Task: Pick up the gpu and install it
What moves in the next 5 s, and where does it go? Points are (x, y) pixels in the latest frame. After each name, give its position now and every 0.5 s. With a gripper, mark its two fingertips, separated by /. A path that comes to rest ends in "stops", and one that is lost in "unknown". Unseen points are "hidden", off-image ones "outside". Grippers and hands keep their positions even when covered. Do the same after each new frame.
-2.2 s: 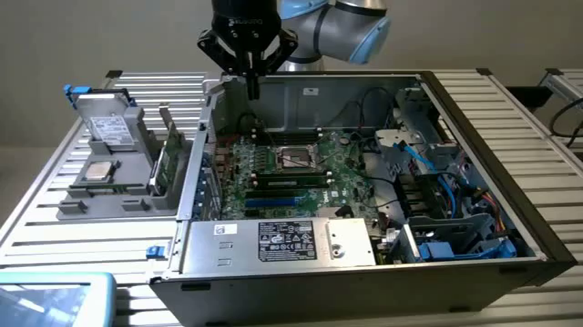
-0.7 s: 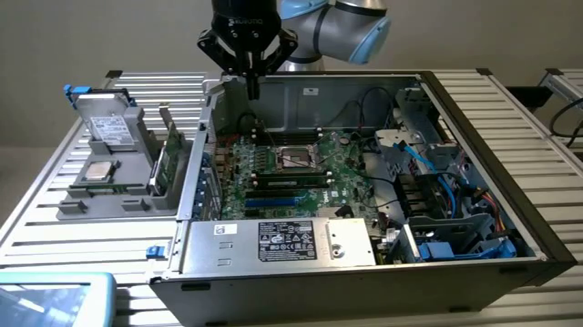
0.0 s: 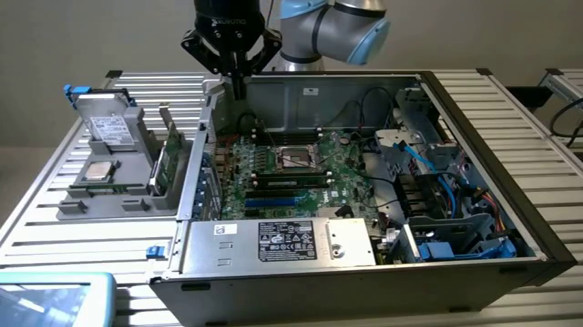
gripper: (241, 94)/(240, 94) (226, 95)/(225, 95) (210, 96)/(209, 96) (196, 98)/(195, 98) (182, 101)/(180, 101) (168, 104)/(166, 104) (155, 108)/(154, 108) (144, 110)/(142, 110) (136, 112)/(135, 112) stops

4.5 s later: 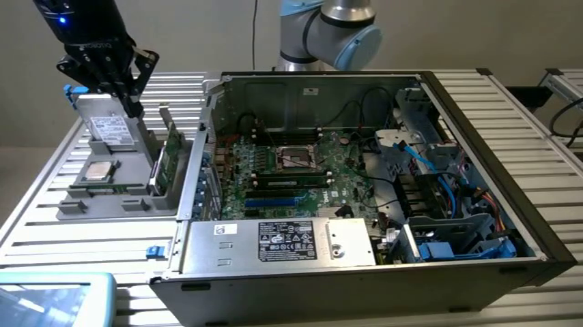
gripper: (136, 112)/(135, 112) (136, 112)/(135, 112) (136, 112)/(134, 112) (142, 112)/(128, 112) (142, 113)/(123, 113) (141, 116)/(123, 116) (143, 118)/(126, 118) (148, 122)/(125, 122) (148, 126)/(126, 126) (150, 129)/(128, 129) (151, 129)/(130, 130)

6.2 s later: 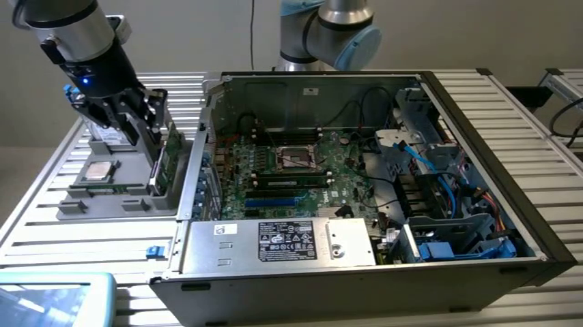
gripper: (156, 139)/(135, 139) (160, 142)/(135, 143) (162, 146)/(137, 146) (163, 147)/(138, 148) (164, 150)/(139, 151) (165, 152)/(141, 152) (168, 155)/(144, 155) (170, 158)/(147, 158) stops

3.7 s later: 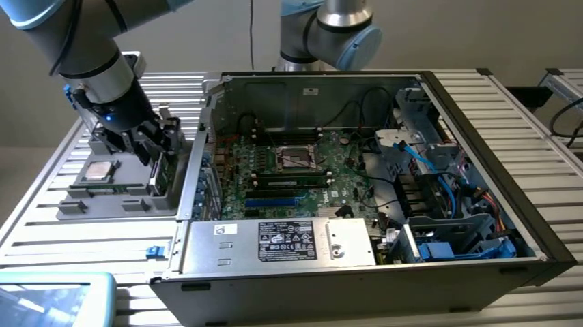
gripper: (171, 159)/(147, 160) (172, 161)/(149, 161) (173, 160)/(150, 160) (173, 160)/(150, 160) (173, 160)/(150, 161) (173, 160)/(150, 161) (173, 161)/(150, 162) (174, 161)/(151, 163) (174, 162)/(155, 163) (170, 162)/(160, 163) (170, 163)/(160, 163)

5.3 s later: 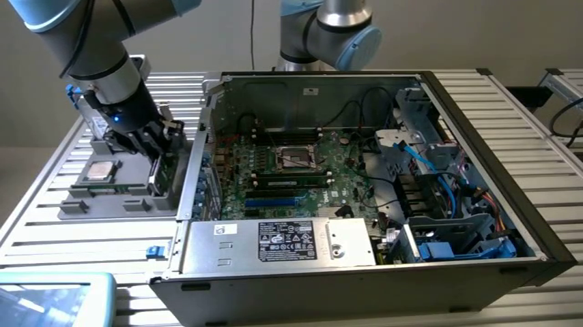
green graphics card: (167, 161) (162, 154) (158, 146) (154, 138) (151, 129) (150, 119) (149, 109) (157, 100) (165, 91) (173, 83) (184, 77)
gripper: (168, 161)/(159, 161) (165, 152)/(155, 153) (161, 143)/(151, 144) (157, 134)/(147, 134) (154, 124)/(143, 125) (153, 114)/(142, 114) (153, 103)/(141, 103) (155, 91)/(143, 92) (162, 80)/(149, 80) (175, 71)/(162, 72) (190, 68)/(177, 69)

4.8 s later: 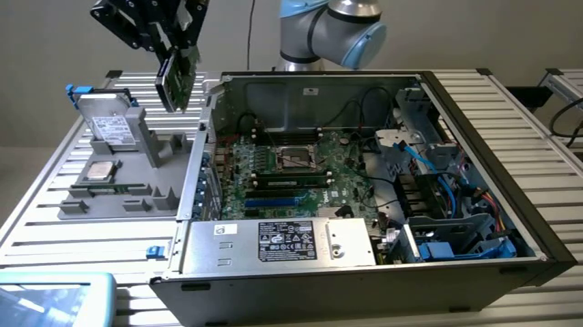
green graphics card: (178, 77) (193, 78) (207, 80) (219, 84) (229, 88) (245, 94) (261, 98) (276, 101) (290, 104) (306, 106) (316, 109)
gripper: (184, 69)/(171, 69) (199, 69)/(186, 69) (213, 70)/(200, 71) (226, 73)/(212, 74) (237, 77)/(224, 78) (250, 82)/(236, 83) (266, 88)/(252, 88) (279, 91)/(266, 92) (293, 95)/(279, 95) (307, 98)/(294, 99) (320, 101)/(306, 102)

